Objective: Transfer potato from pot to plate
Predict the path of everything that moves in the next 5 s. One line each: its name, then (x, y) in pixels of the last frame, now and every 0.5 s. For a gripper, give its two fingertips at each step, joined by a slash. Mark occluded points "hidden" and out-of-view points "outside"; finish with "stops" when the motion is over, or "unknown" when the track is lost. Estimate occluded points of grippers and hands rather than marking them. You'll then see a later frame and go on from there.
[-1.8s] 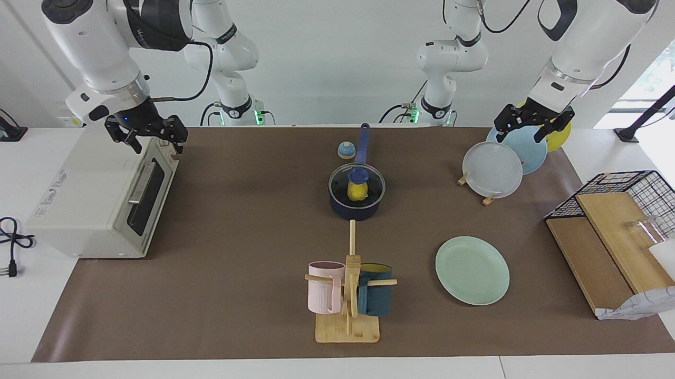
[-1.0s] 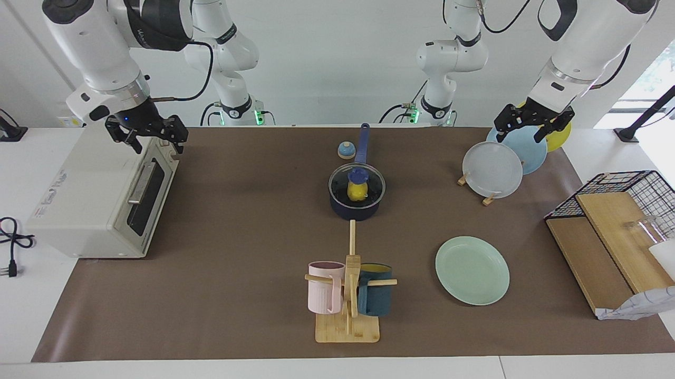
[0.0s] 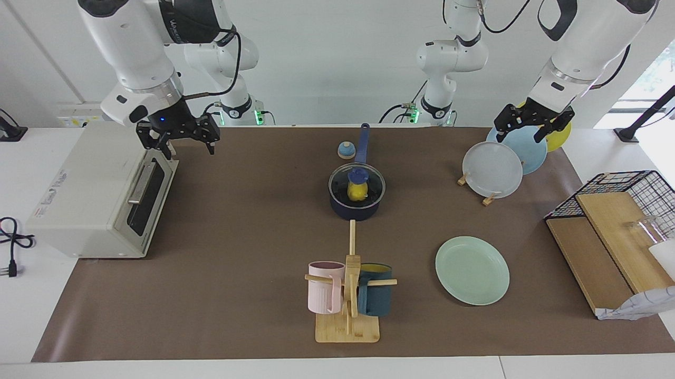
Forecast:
glass lid with blue knob: (356, 184) (356, 184) (356, 184) (356, 184) (356, 184) (356, 184) (354, 186) (329, 195) (268, 217) (229, 227) (223, 228)
robot's left gripper: (502, 140)/(537, 140) (502, 140)/(537, 140) (502, 140)/(537, 140) (502, 140)/(537, 140) (502, 140)/(537, 140) (502, 140)/(537, 140) (502, 140)/(537, 140) (502, 140)/(537, 140) (499, 139)/(534, 139) (448, 142)/(484, 147) (363, 159)/(393, 164)
robot's right gripper: (175, 157)/(215, 153) (258, 165)/(296, 161) (322, 171)/(355, 169) (341, 175)/(371, 172) (341, 181)/(369, 178) (347, 180)/(370, 177) (348, 180)/(368, 178) (318, 190)/(339, 188) (235, 218)/(258, 215) (207, 223)/(228, 220) (207, 222)/(232, 218)

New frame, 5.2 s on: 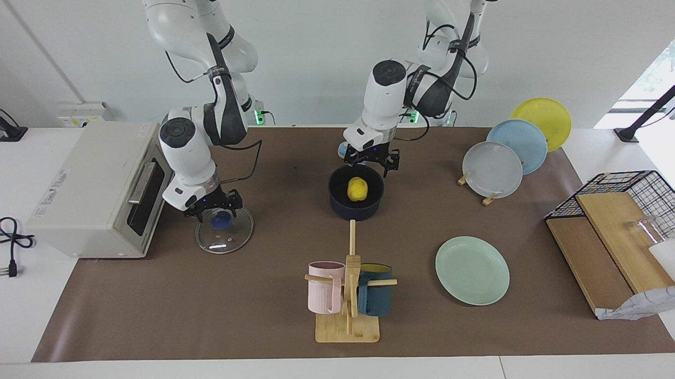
yellow potato: (358, 189) (358, 189) (358, 189) (358, 189) (358, 189) (358, 189) (358, 189) (357, 190) (357, 190) (368, 182) (429, 195)
robot's left gripper: (354, 172)/(383, 176) (345, 188)/(373, 190) (342, 191)/(369, 193) (340, 194)/(367, 195) (342, 195)/(369, 196) (346, 193)/(373, 193) (345, 192)/(372, 192) (343, 189)/(367, 190) (347, 190)/(364, 191) (356, 181)/(374, 180) (416, 186)/(436, 184)
robot's right gripper: (202, 220)/(233, 215) (173, 187)/(211, 184) (162, 148)/(202, 147) (160, 148)/(199, 148) (157, 146)/(196, 147) (154, 146)/(193, 148) (145, 146)/(183, 149) stops

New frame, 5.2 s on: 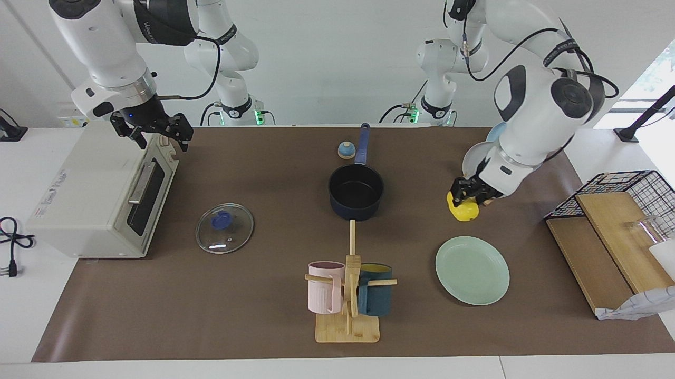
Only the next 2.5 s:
yellow potato: (463, 206) (471, 254) (470, 261) stops
robot's left gripper: (453, 203)/(473, 202) (469, 258)/(487, 256) (464, 261)/(484, 260) (493, 221)/(525, 218) (500, 141)/(533, 138) (494, 146)/(526, 144)

